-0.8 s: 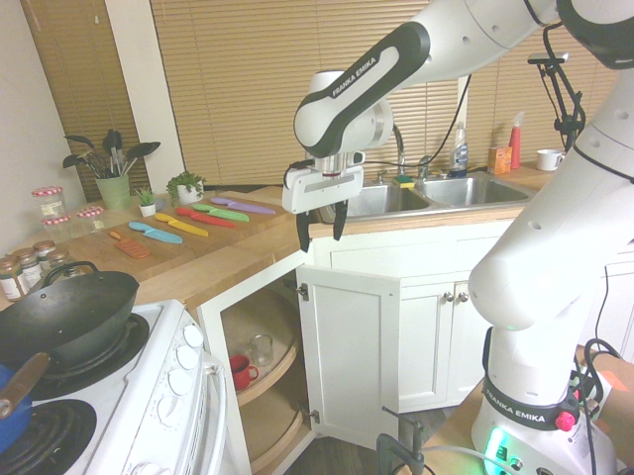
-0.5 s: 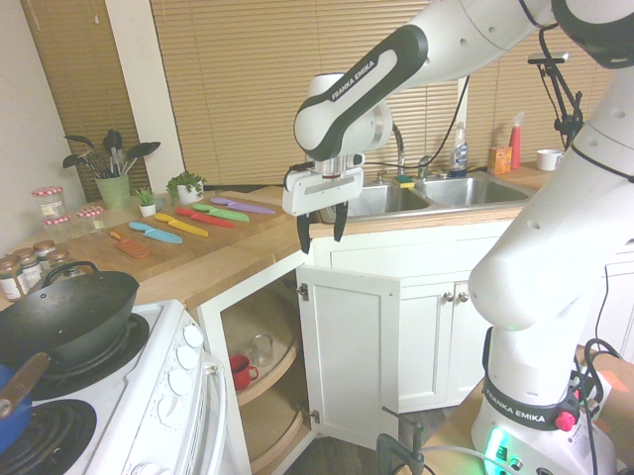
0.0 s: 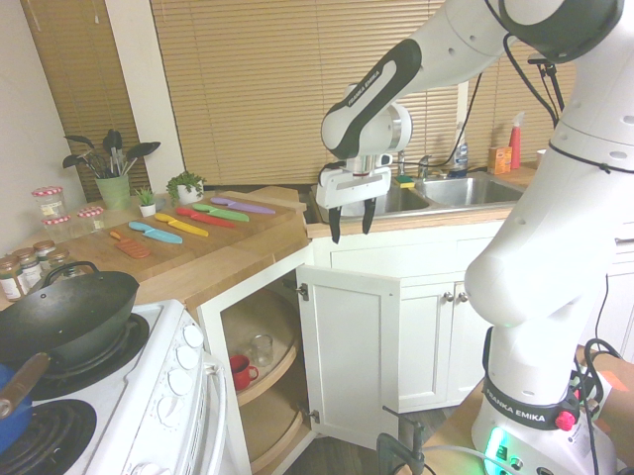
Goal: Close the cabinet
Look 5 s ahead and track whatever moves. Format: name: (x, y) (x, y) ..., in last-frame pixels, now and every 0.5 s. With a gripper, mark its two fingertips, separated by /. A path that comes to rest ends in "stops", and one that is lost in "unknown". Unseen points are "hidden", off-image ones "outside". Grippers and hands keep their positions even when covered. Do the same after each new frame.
robot gripper: (336, 243)/(366, 234) (350, 239)/(378, 233) (362, 239)/(388, 236) (366, 249)/(390, 245) (367, 259)/(390, 254) (367, 265)/(387, 260) (366, 272)/(385, 267) (366, 274)/(384, 269) (366, 275)/(381, 270) (368, 274)/(376, 271) (366, 274)/(370, 272)

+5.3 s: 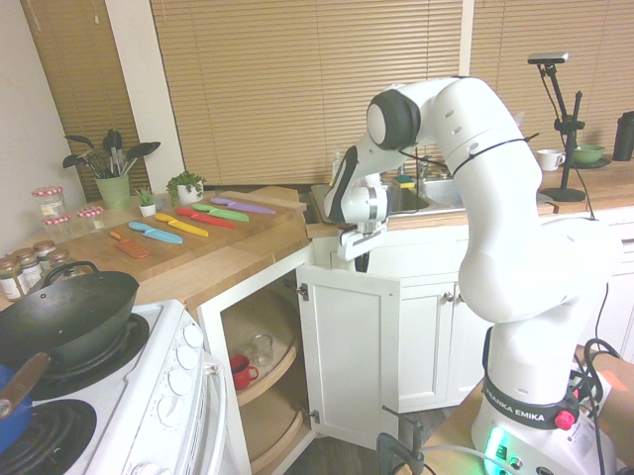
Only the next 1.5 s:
white cabinet door: (352, 357) (348, 366) (336, 376) (319, 382)
robot gripper: (360, 276)/(364, 274) (352, 285)/(356, 283) (338, 296)/(342, 294) (319, 305)/(323, 303)

